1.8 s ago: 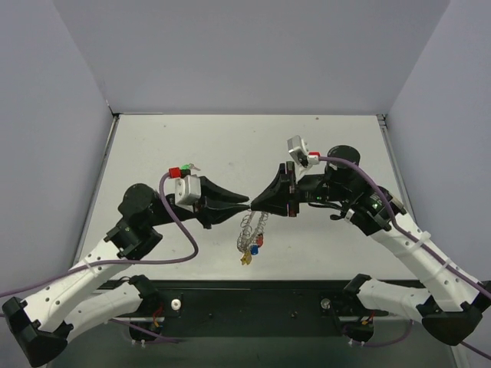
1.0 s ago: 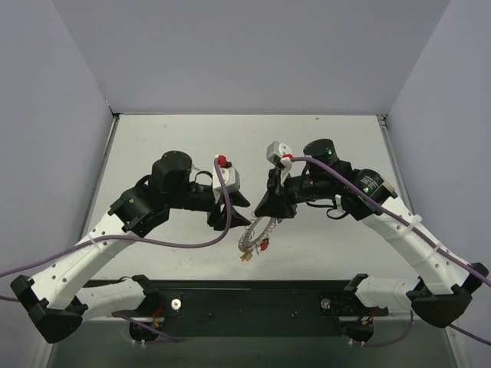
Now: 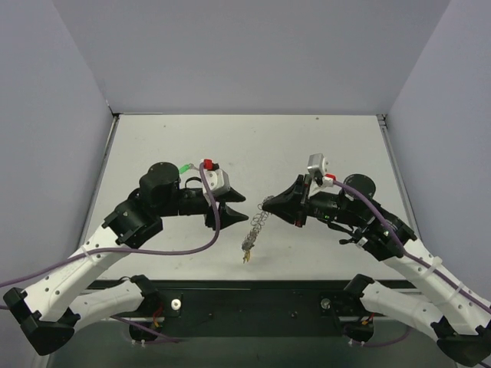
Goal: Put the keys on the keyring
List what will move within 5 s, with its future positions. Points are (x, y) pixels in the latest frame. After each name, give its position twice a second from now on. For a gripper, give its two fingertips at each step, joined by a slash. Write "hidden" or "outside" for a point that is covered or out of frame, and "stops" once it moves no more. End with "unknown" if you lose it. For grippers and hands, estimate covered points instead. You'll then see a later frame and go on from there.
large metal keyring with colored keys: (257, 223) (256, 218) (259, 218) (258, 217) (255, 212) (251, 207) (249, 213) (248, 224) (249, 225) (251, 217) (256, 211)
robot's left gripper: (245, 198)/(249, 216) (246, 181)/(249, 197) (252, 183)/(251, 195) (258, 190)/(256, 200) (259, 192)/(259, 192) (254, 181)/(254, 181) (249, 206)/(249, 206) (250, 208)/(250, 208) (252, 210)/(252, 210) (251, 201)/(252, 209) (242, 169)/(250, 187)
robot's right gripper: (262, 205)/(262, 205) (260, 201)/(260, 201) (263, 197)/(263, 197) (262, 195)/(262, 195) (261, 195)/(261, 194) (263, 210)/(272, 180) (256, 213)/(261, 192) (253, 215)/(255, 201) (251, 211)/(252, 210) (252, 210)/(252, 210) (260, 202)/(260, 202)

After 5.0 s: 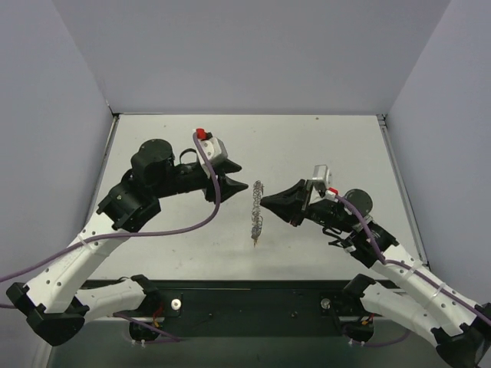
large metal keyring with colored keys: (257, 210) (262, 209) (261, 204) (258, 202) (255, 200) (253, 208) (251, 215) (249, 216) (255, 208) (256, 201) (255, 199)
robot's left gripper: (241, 168)/(249, 186) (262, 173)/(263, 188) (264, 180)/(264, 189) (264, 186)/(264, 186) (257, 182)/(257, 182) (252, 197)/(252, 197) (252, 200)/(252, 200) (252, 202)/(252, 202) (242, 180)/(246, 198) (254, 174)/(255, 188) (256, 170)/(256, 176)
robot's right gripper: (261, 200)/(261, 200) (268, 187)/(268, 187) (268, 190)/(268, 190) (267, 188)/(267, 188) (267, 200)/(278, 170) (257, 205)/(260, 191) (256, 205)/(256, 200) (254, 201)/(254, 201) (259, 196)/(259, 196) (262, 185)/(262, 185) (262, 185)/(262, 185)

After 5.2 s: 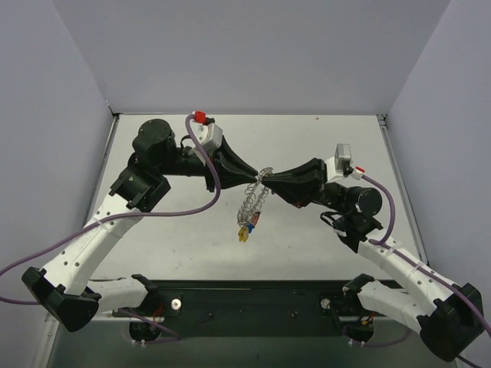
large metal keyring with colored keys: (255, 199) (250, 190) (251, 196) (250, 198) (252, 198) (252, 198) (250, 197) (243, 197) (240, 193) (242, 196) (243, 184)
robot's left gripper: (257, 172)/(257, 178) (258, 173)/(258, 179) (251, 163)/(252, 172) (253, 169)/(254, 177) (256, 171)/(256, 179) (261, 176)/(261, 176) (255, 176)/(255, 176) (247, 180)/(247, 180) (244, 175)/(244, 175) (245, 175)/(245, 175) (245, 169)/(245, 169)
robot's right gripper: (264, 179)/(264, 179) (258, 174)/(258, 174) (258, 180)/(258, 180) (258, 182)/(258, 182) (258, 183)/(258, 183) (259, 181)/(259, 181) (270, 191)/(275, 163) (258, 189)/(266, 165) (241, 208)/(252, 180) (244, 197)/(260, 174) (247, 186)/(248, 184)

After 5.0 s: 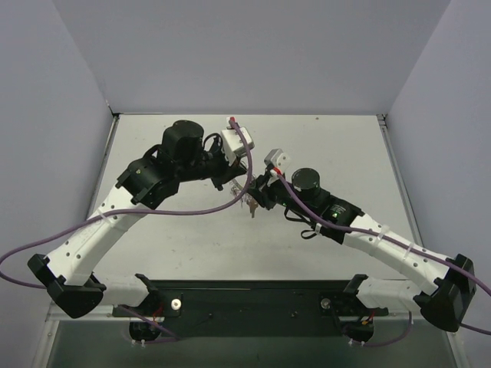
large metal keyring with colored keys: (242, 184) (243, 187) (243, 211) (248, 222) (250, 220) (253, 212) (259, 202) (255, 204) (254, 203) (260, 202) (244, 193)
robot's left gripper: (246, 170)/(246, 170) (243, 172)/(243, 172) (244, 191)/(244, 191) (248, 199)/(248, 199) (248, 195)/(248, 198) (241, 167)/(244, 179) (253, 171)/(254, 182) (258, 173)/(258, 182) (261, 179)/(261, 181) (264, 178)/(264, 178) (260, 173)/(260, 173)
robot's right gripper: (246, 186)/(247, 185) (245, 192)/(257, 178) (255, 201)/(265, 176) (247, 206)/(248, 198) (248, 200)/(248, 200) (259, 195)/(259, 195) (262, 184)/(262, 184) (261, 184)/(261, 184) (261, 183)/(261, 183) (263, 186)/(266, 175) (285, 185)/(304, 159)

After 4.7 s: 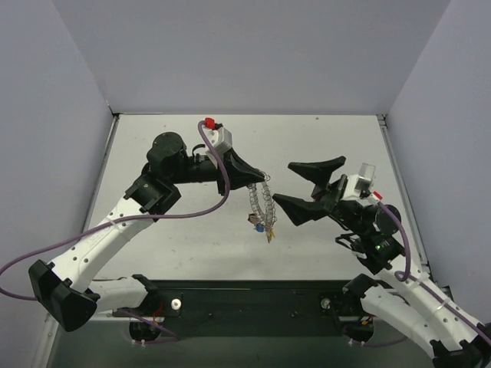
large metal keyring with colored keys: (262, 202) (232, 186) (203, 169) (165, 161) (145, 159) (146, 150) (144, 153) (155, 147) (148, 156) (153, 160) (157, 166)
key with green tag: hidden hidden (188, 168) (188, 168) (188, 168) (188, 168) (188, 168) (184, 171) (199, 177) (204, 179) (208, 182)
robot's left gripper: (264, 176)/(264, 176) (256, 173)/(256, 173) (211, 157)/(211, 157) (142, 145)/(142, 145) (134, 135)/(134, 135) (133, 131)/(133, 131) (135, 130)/(135, 130) (134, 131)/(134, 131) (132, 135)/(132, 135) (138, 143)/(138, 143) (141, 149)/(141, 149)
robot's right gripper: (274, 194)/(288, 165) (276, 182)/(296, 160) (257, 157)/(280, 144) (217, 144)/(238, 138) (190, 147)/(204, 148) (190, 155)/(190, 155) (187, 160)/(187, 160) (185, 170)/(185, 170) (200, 181)/(200, 181) (219, 196)/(219, 196) (200, 174)/(210, 175)

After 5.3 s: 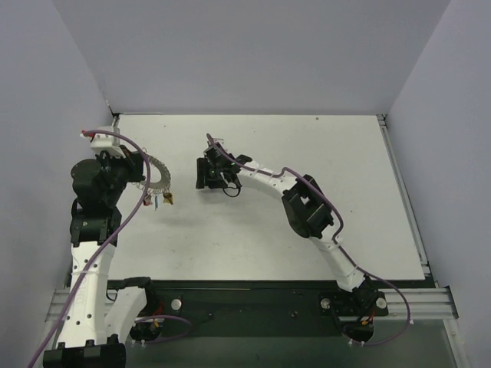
large metal keyring with colored keys: (152, 175) (158, 172) stops
robot's right gripper: (197, 187)/(208, 186) (202, 184)/(210, 183) (198, 181)/(206, 179) (199, 181)/(202, 181) (225, 192)/(225, 192) (240, 192)/(248, 191) (228, 206)/(239, 203) (231, 203)/(237, 201) (233, 203)/(235, 202) (235, 201)/(235, 201) (230, 205)/(239, 202)

